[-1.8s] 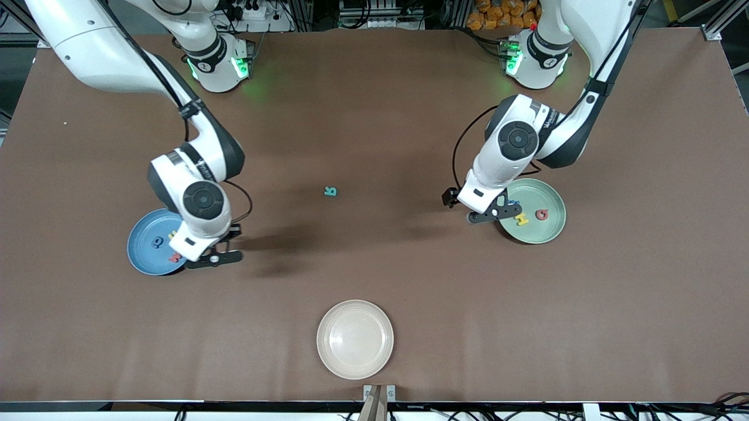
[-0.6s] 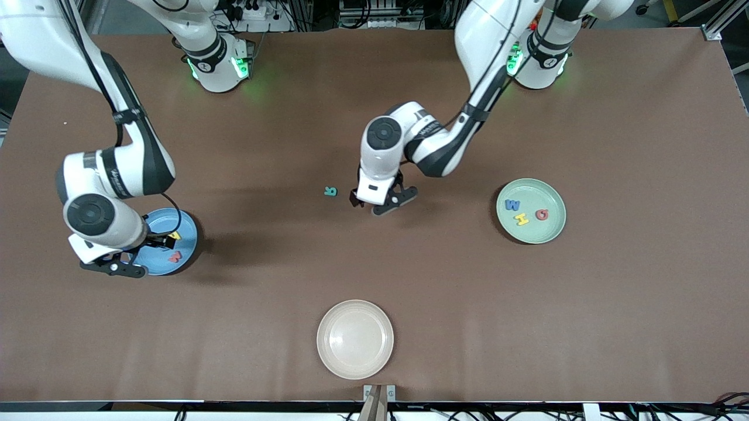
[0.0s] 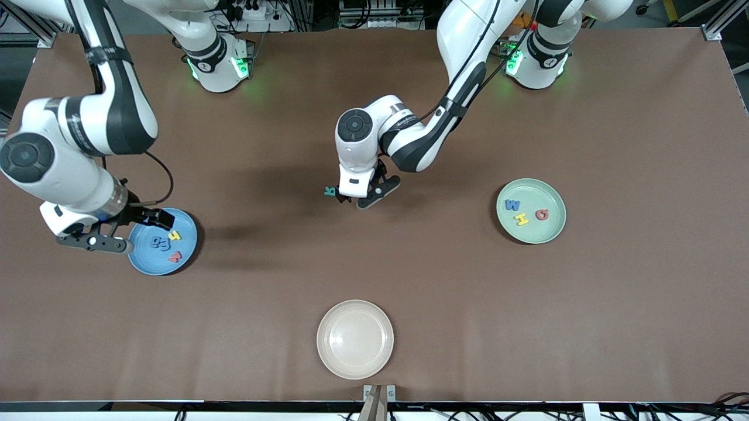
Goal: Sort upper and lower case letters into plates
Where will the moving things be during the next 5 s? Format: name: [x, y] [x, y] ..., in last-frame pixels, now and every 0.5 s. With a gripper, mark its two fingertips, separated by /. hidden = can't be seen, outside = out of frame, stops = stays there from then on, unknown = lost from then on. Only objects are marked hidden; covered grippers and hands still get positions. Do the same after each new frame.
robot's left gripper: [350, 200]/[374, 183] [342, 210]/[359, 186] [333, 211]/[345, 186] [331, 202]/[340, 177] [334, 203]/[342, 178] [329, 200]/[336, 174] [327, 198]/[331, 180] [327, 197]/[330, 183] [330, 202]/[333, 186] stops
robot's right gripper: [130, 222]/[168, 227] [118, 208]/[159, 210] [99, 195]/[142, 194] [49, 177]/[98, 177] [27, 155]/[79, 155] [28, 148]/[81, 147] [31, 153]/[83, 152] [34, 155]/[86, 154] stops

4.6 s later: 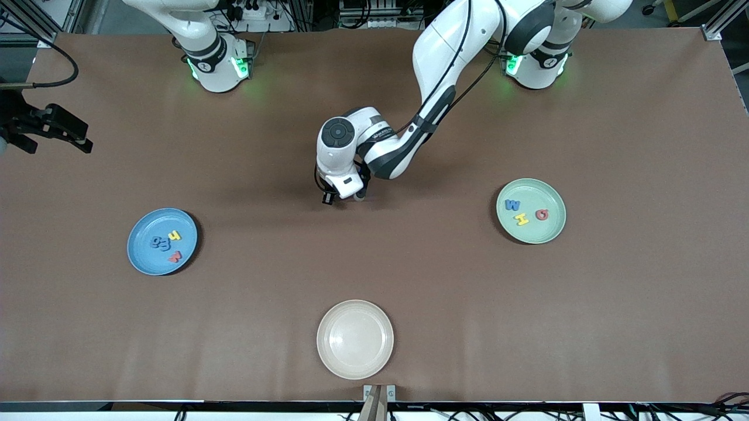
robot's left gripper: [330, 200]/[332, 188] [330, 198]/[332, 189] [333, 202]/[336, 193] [370, 203]/[375, 194] [450, 209]/[458, 202] [515, 199]/[525, 196] [525, 201]/[534, 199] [521, 199]/[534, 196] [524, 203]/[554, 203] [593, 193]/[635, 196] [631, 172]/[683, 175]

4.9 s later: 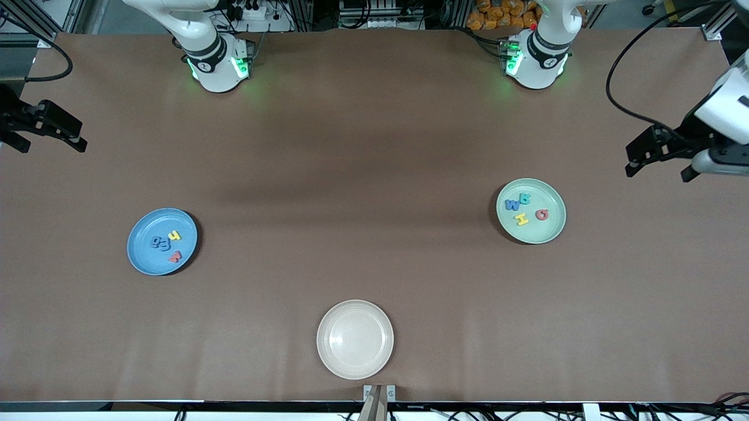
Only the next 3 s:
robot's left gripper: [628, 175]/[679, 179] [662, 156]/[716, 155] [658, 148]/[711, 149] [656, 147]/[709, 147] [659, 147]/[711, 147] [664, 147]/[717, 147] [666, 147]/[718, 147]

